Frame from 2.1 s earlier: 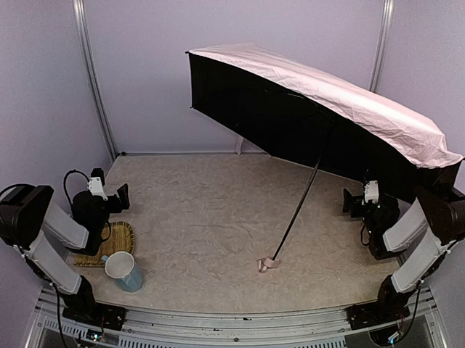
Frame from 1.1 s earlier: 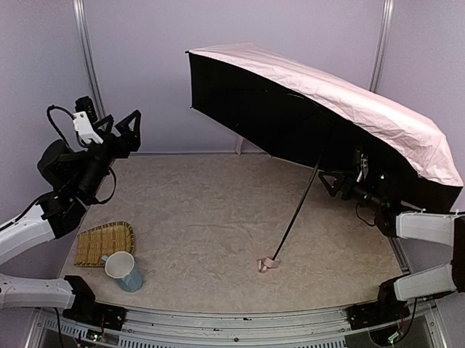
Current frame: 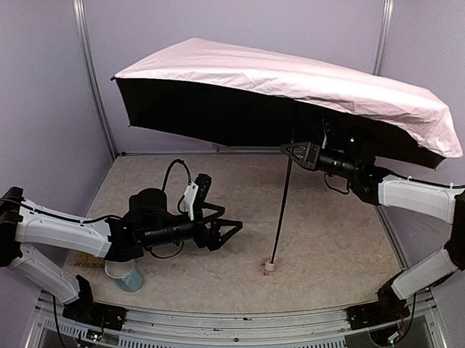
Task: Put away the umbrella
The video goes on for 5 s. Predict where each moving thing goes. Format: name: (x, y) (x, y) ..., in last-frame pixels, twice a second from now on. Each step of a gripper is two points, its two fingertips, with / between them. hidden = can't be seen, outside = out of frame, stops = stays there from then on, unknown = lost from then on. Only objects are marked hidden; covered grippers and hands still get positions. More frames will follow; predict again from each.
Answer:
pink umbrella with black lining: (283, 106) (244, 87) (240, 87) (240, 88) (232, 90) (228, 90) (229, 101) (238, 117) (237, 116) (254, 118) (291, 121)
robot's left gripper: (225, 210)/(241, 225) (239, 203)/(251, 214) (252, 212)/(253, 213) (251, 221)/(252, 222) (251, 219)/(252, 219) (250, 218)/(251, 218) (250, 213)/(251, 213) (247, 209)/(248, 210) (247, 211)/(248, 211) (245, 209)/(246, 209) (224, 191)/(237, 207)
robot's right gripper: (282, 147)/(283, 147) (238, 142)/(238, 142) (235, 140)/(235, 139) (252, 103)/(257, 108) (243, 97)/(247, 101) (242, 102)/(242, 102) (236, 104)/(253, 111) (243, 103)/(261, 103) (240, 111)/(255, 112) (241, 111)/(245, 111) (273, 87)/(277, 88)

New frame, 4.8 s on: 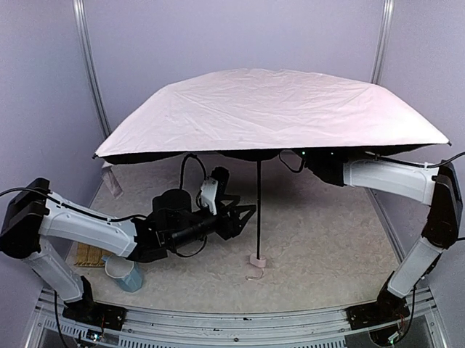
pink umbrella with black lining: (269, 120) (319, 122) (286, 162) (260, 146) (243, 177) (273, 181) (280, 168) (286, 88) (272, 66) (259, 78) (262, 87)
robot's left gripper: (240, 199)/(255, 208) (148, 165)/(154, 185) (167, 84)/(186, 90) (185, 69)/(204, 73) (185, 33)/(205, 37) (248, 116)/(258, 125) (217, 103)/(236, 116) (125, 67)/(141, 81) (216, 172)/(228, 204) (233, 168)/(246, 181) (234, 185)/(235, 185)
robot's right gripper: (254, 107)/(257, 107) (314, 56)/(318, 56) (263, 83)/(266, 80) (212, 90)/(215, 87) (212, 94)/(215, 90) (244, 156)/(248, 152) (253, 135)/(257, 131) (276, 54)/(281, 55) (267, 22)/(272, 23) (244, 29)/(248, 30) (254, 56)/(259, 56)

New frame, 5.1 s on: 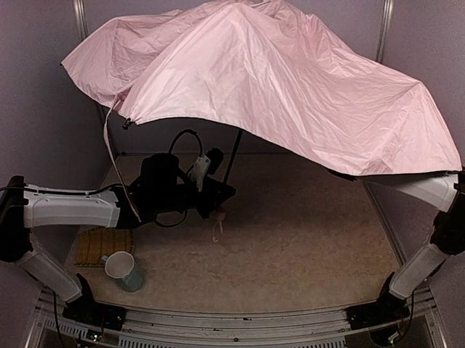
pink umbrella with black lining: (263, 88) (241, 96) (218, 161) (221, 168) (288, 118) (324, 104) (334, 99) (337, 98) (338, 104) (331, 136) (333, 156)
robot's left gripper: (233, 188)/(234, 189) (232, 180)/(233, 180) (226, 158)/(227, 158) (228, 158)/(228, 159) (237, 161)/(248, 176) (212, 185)/(222, 216) (205, 197)/(214, 234) (236, 165)/(254, 182) (237, 182)/(237, 182) (224, 221)/(224, 221) (238, 164)/(238, 165)
robot's right gripper: (253, 61)/(258, 61) (228, 107)/(232, 107) (212, 145)/(216, 144) (215, 143)/(218, 142) (284, 93)/(287, 94) (325, 60)/(329, 59) (324, 48)/(328, 47) (321, 58)/(325, 56) (321, 67)/(324, 65) (313, 84)/(315, 81) (288, 110)/(289, 104)

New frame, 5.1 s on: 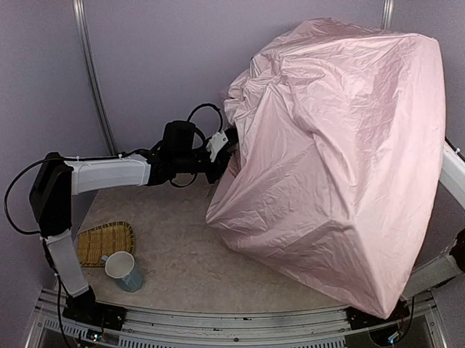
pink umbrella with black lining: (334, 159) (291, 174) (266, 193) (245, 203) (243, 203) (251, 215) (234, 222) (234, 215) stops
robot's left gripper: (240, 163)/(240, 163) (238, 173)/(241, 177) (186, 142)/(208, 151) (202, 140)/(218, 159) (214, 162)/(226, 182) (215, 194)/(228, 206) (204, 194)/(219, 201) (196, 168)/(212, 179) (190, 220)/(207, 222) (196, 231)/(211, 227) (200, 242)/(215, 238)
robot's right gripper: (282, 117)/(284, 111) (258, 200)/(259, 194) (249, 234)/(250, 229) (245, 237)/(247, 228) (252, 246)/(264, 224) (263, 244)/(276, 229) (261, 237)/(262, 235) (263, 237)/(270, 231) (269, 239)/(284, 236) (266, 247)/(279, 244) (265, 246)/(278, 243)

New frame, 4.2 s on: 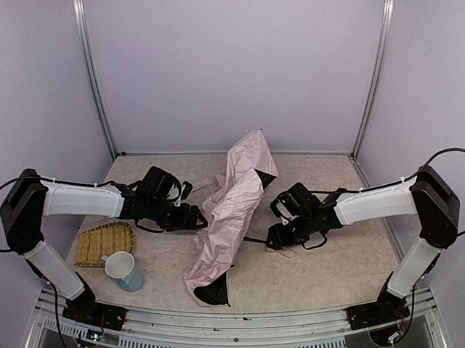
pink umbrella with black lining: (234, 215) (235, 215) (236, 216) (239, 216) (236, 217) (234, 217) (242, 222) (246, 232) (247, 240) (247, 239) (254, 245)
robot's left gripper: (190, 226)/(207, 224) (200, 236)/(216, 232) (211, 242)/(224, 241) (212, 241)/(223, 240) (207, 235)/(219, 233) (206, 236)/(218, 234) (218, 238)/(230, 237) (229, 245)/(239, 245) (220, 243)/(233, 244) (218, 221)/(228, 247) (235, 229)/(238, 235)
robot's right gripper: (267, 244)/(281, 241) (270, 248)/(283, 245) (248, 244)/(261, 242) (246, 241)/(260, 239) (269, 226)/(289, 220) (259, 212)/(279, 206) (213, 211)/(213, 211) (235, 181)/(235, 181) (238, 219)/(238, 219) (238, 220)/(238, 220) (235, 223)/(235, 223)

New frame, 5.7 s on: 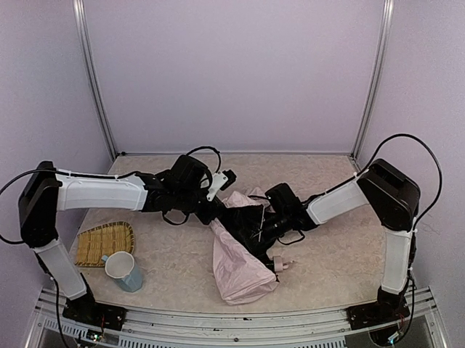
pink umbrella with black lining: (246, 246) (241, 246) (241, 246) (242, 238) (243, 230) (253, 220) (258, 219) (261, 220) (261, 220) (258, 223) (248, 230)
robot's left gripper: (224, 209)/(225, 209) (229, 204)/(229, 205) (230, 204)/(230, 205) (230, 207)/(230, 207) (218, 197)/(231, 211) (206, 168)/(220, 195) (247, 221)/(249, 229) (241, 225)/(241, 225) (240, 225)/(241, 226) (241, 226)/(241, 227) (234, 215)/(226, 254)
robot's right gripper: (235, 246)/(239, 245) (259, 232)/(278, 225) (223, 281)/(230, 239) (232, 314)/(224, 284) (221, 267)/(221, 267) (260, 224)/(260, 224) (261, 222)/(262, 220) (280, 230)/(296, 223) (264, 246)/(280, 243) (260, 256)/(267, 254) (261, 255)/(268, 250)

